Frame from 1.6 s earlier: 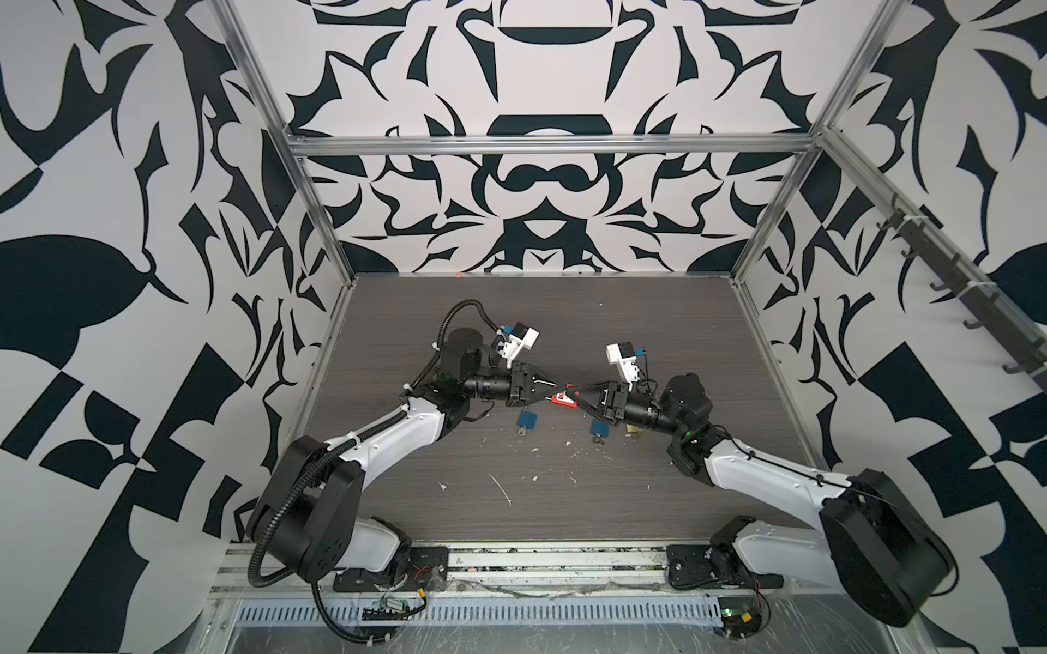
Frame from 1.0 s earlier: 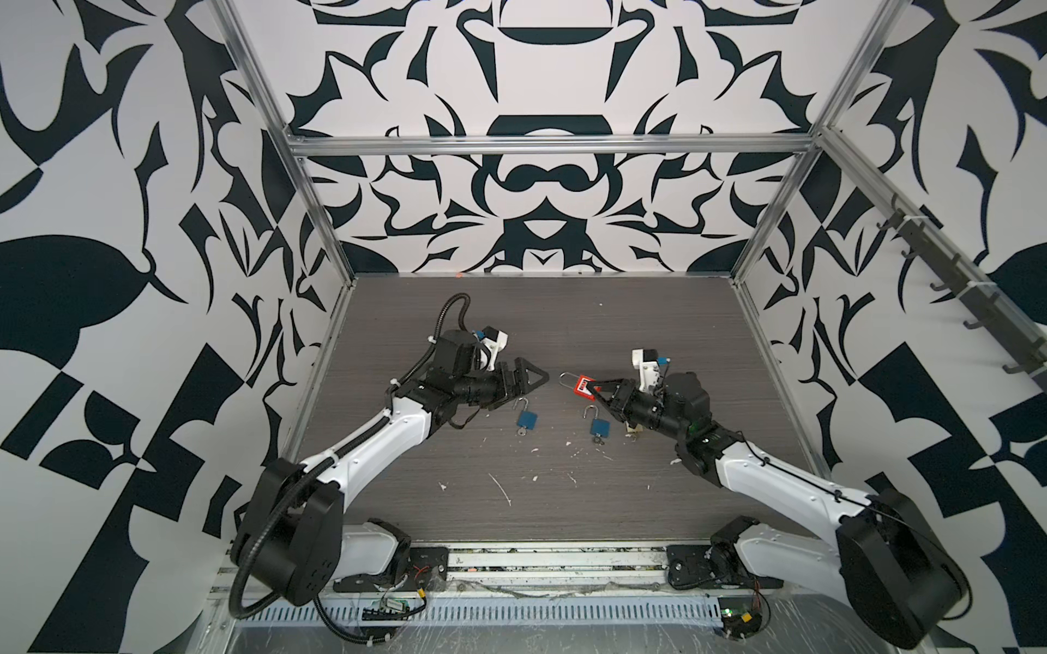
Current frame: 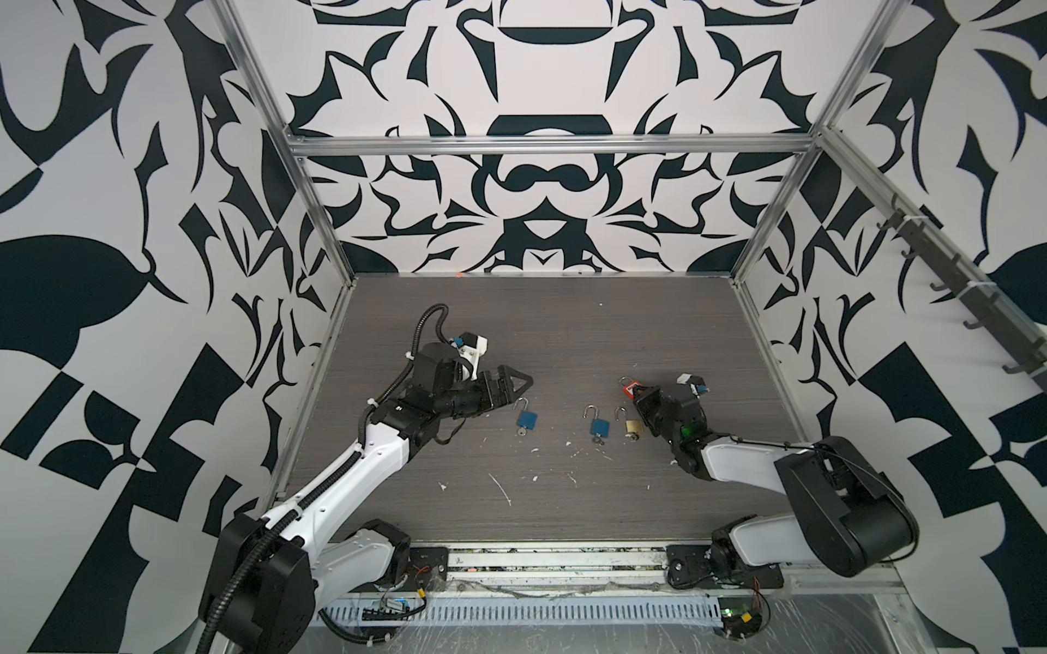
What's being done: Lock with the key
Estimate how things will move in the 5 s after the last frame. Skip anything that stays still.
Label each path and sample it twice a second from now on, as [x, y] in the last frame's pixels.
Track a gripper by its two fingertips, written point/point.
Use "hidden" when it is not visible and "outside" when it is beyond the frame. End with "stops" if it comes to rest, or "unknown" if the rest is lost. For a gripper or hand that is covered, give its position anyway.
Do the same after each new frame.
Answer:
robot's left gripper: [505, 392]/[532, 381] [504, 395]/[532, 383] [505, 396]/[532, 384] [503, 400]/[531, 388] [500, 408]/[527, 397] [497, 415]/[524, 404] stops
robot's right gripper: [636, 389]/[639, 395] [644, 393]/[647, 399] [647, 398]/[654, 410] [660, 389]/[672, 404] [628, 398]/[652, 403] [623, 416]/[643, 418] [623, 420]/[644, 421] stops

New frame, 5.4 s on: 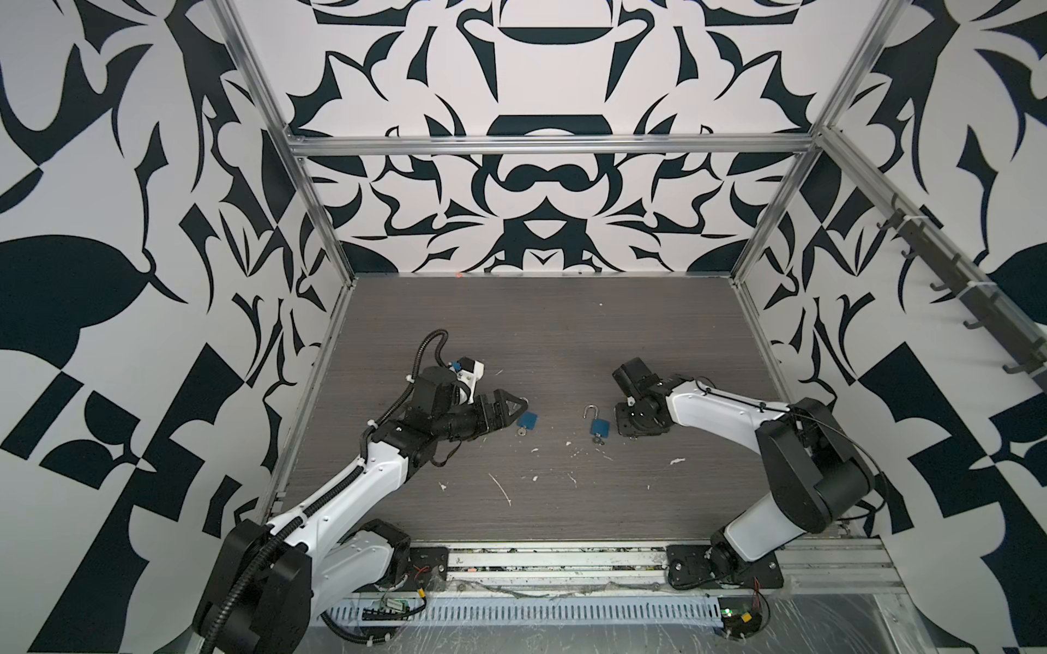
robot's left gripper: [500, 417]/[527, 406] [502, 419]/[529, 409] [521, 414]/[543, 404] [538, 408]/[553, 401] [548, 408]/[552, 405] [551, 402]/[552, 401] [543, 395]/[544, 394] stops
robot's right gripper: [625, 428]/[639, 427] [625, 428]/[639, 427] [574, 418]/[587, 413] [559, 422]/[571, 417] [554, 419]/[567, 413] [552, 414]/[574, 404] [566, 407]/[580, 397] [549, 417]/[560, 404] [546, 413]/[558, 401] [543, 412]/[552, 403] [544, 405]/[547, 403]

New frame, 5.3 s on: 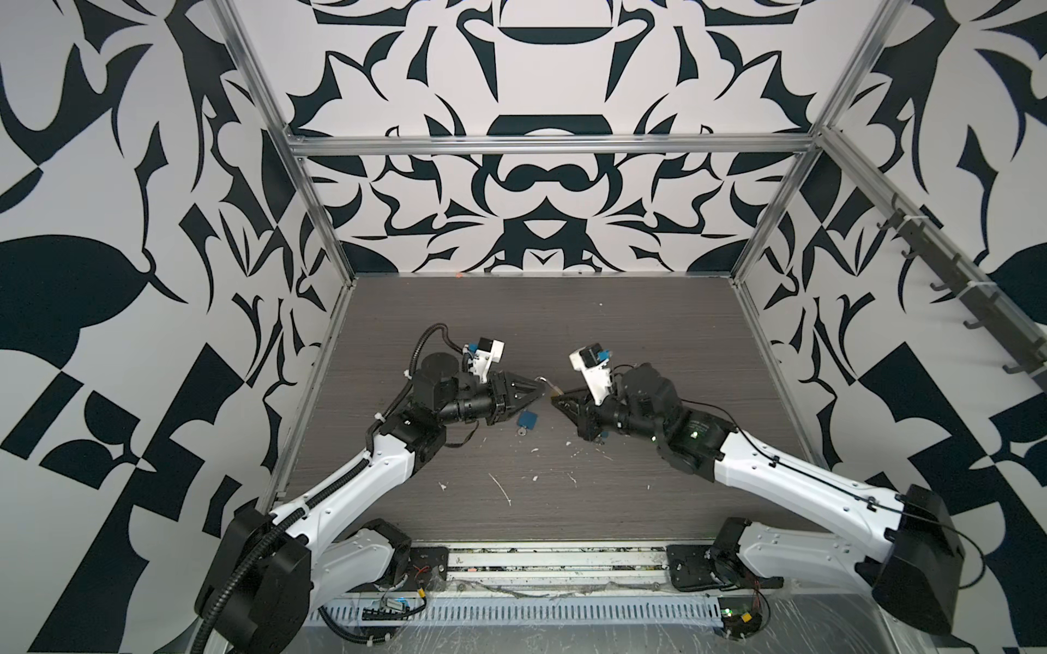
brass padlock: [553, 389] [551, 417] [546, 419] [545, 409] [545, 409] [544, 409] [540, 405] [526, 404] [521, 396] [523, 393] [529, 404]
robot's left gripper: [540, 393]/[544, 387] [503, 390]/[514, 381] [518, 404]/[522, 393] [524, 412]/[528, 402] [531, 409]/[534, 401] [533, 408]/[535, 403] [533, 400]/[533, 399] [515, 393]/[515, 392] [508, 389]/[508, 387] [504, 400]/[506, 395] [507, 400]/[513, 393]
robot's right gripper: [553, 399]/[556, 398] [554, 425]/[556, 425] [550, 426]/[551, 426] [547, 419]/[548, 419] [547, 419]/[548, 419] [546, 419]/[548, 419] [542, 416]/[543, 416] [530, 405]/[530, 406] [524, 396]/[525, 397] [530, 393]/[530, 394] [534, 405]/[534, 406]

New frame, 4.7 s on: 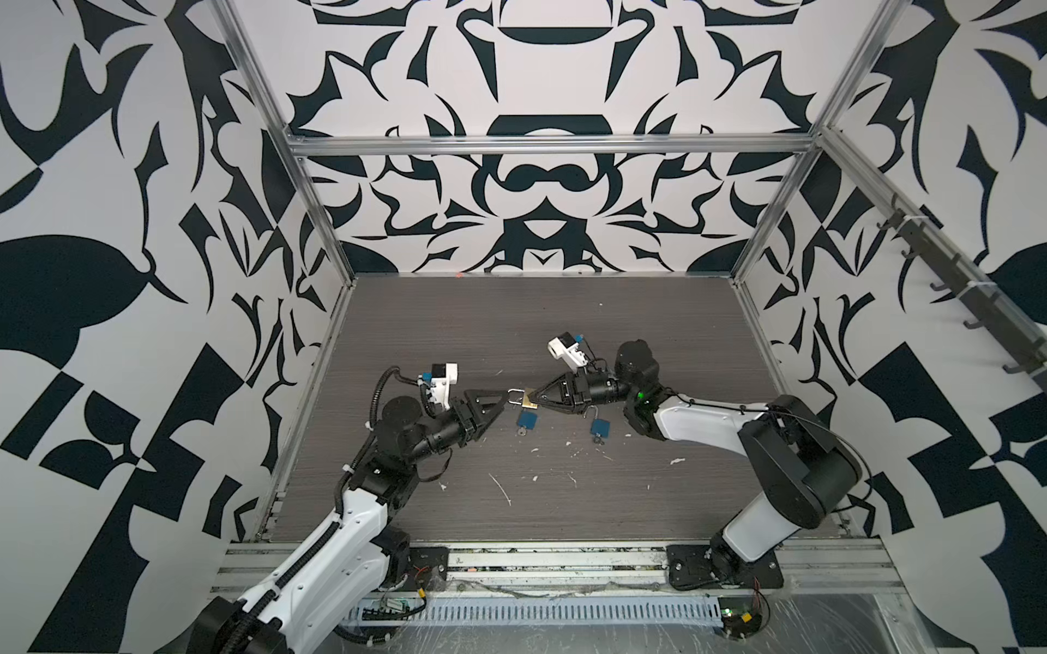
robot's left gripper: [503, 406]/[508, 394] [515, 401]/[520, 396] [519, 405]/[523, 401] [521, 405]/[523, 403] [521, 405]/[523, 403] [522, 404]/[523, 403] [522, 401]/[523, 400] [522, 400]/[522, 400] [522, 399]/[522, 398] [519, 393]/[520, 392] [518, 383]/[519, 382]

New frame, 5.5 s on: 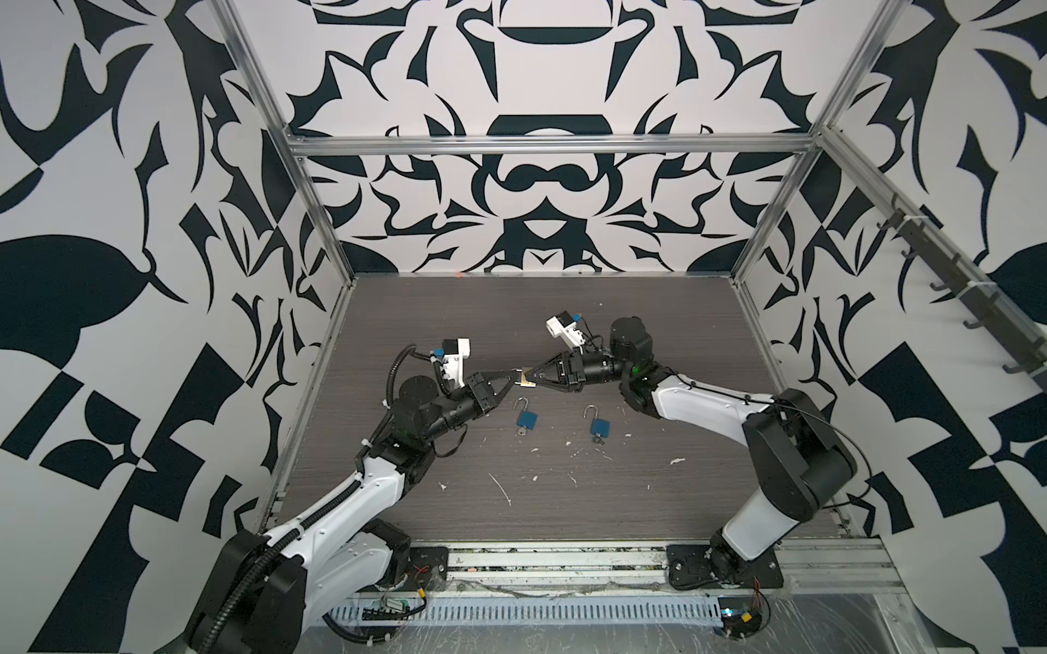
brass padlock: [525, 378] [528, 385] [528, 394] [528, 401] [530, 404] [548, 401] [551, 397] stops
robot's left gripper: [520, 378]/[521, 377] [533, 391]/[537, 388] [541, 403]/[546, 398] [544, 408]/[549, 404] [546, 404]/[549, 401] [546, 402]/[550, 397] [549, 398]/[550, 397] stops
robot's right gripper: [524, 379]/[524, 380] [529, 388]/[530, 389] [526, 392]/[526, 393] [536, 398]/[536, 399] [542, 404]/[542, 405] [550, 400]/[550, 401] [552, 398]/[552, 399] stops

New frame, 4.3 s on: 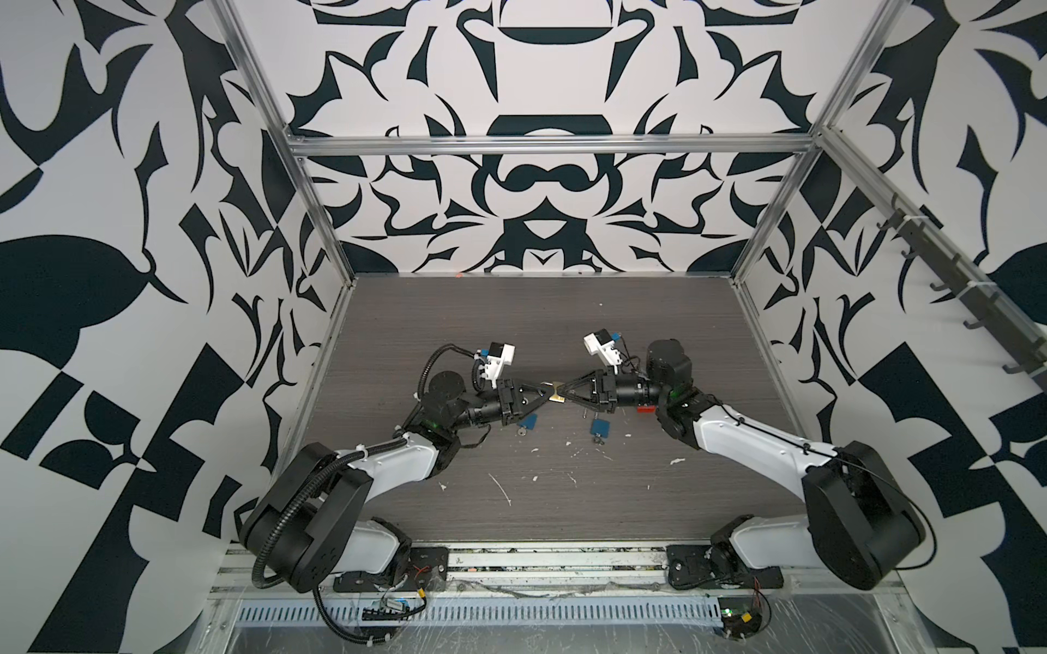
brass padlock: [556, 392] [553, 394] [553, 392] [553, 392] [554, 391] [555, 391] [554, 391] [552, 393] [550, 386] [567, 374] [574, 384]
small silver key: hidden hidden [566, 396] [567, 395] [568, 395] [569, 394] [568, 395] [570, 396] [585, 392] [613, 399] hidden
robot's left gripper: [552, 394]/[553, 390] [553, 394]/[554, 391] [551, 393]/[551, 391] [551, 391]/[551, 390] [551, 392]/[552, 390] [551, 391]/[552, 390] [551, 391]/[551, 389] [550, 393]/[550, 392] [545, 390]/[546, 388] [563, 372]/[566, 371] [572, 379]/[575, 379]
robot's right gripper: [557, 392]/[558, 393] [555, 394]/[555, 395] [560, 387]/[562, 392] [568, 386]/[570, 389] [569, 392]/[570, 393] [567, 391]/[568, 392] [564, 393]/[564, 394] [569, 396]/[569, 396] [589, 394]/[589, 395] [620, 399]/[620, 400] [628, 402]/[629, 402]

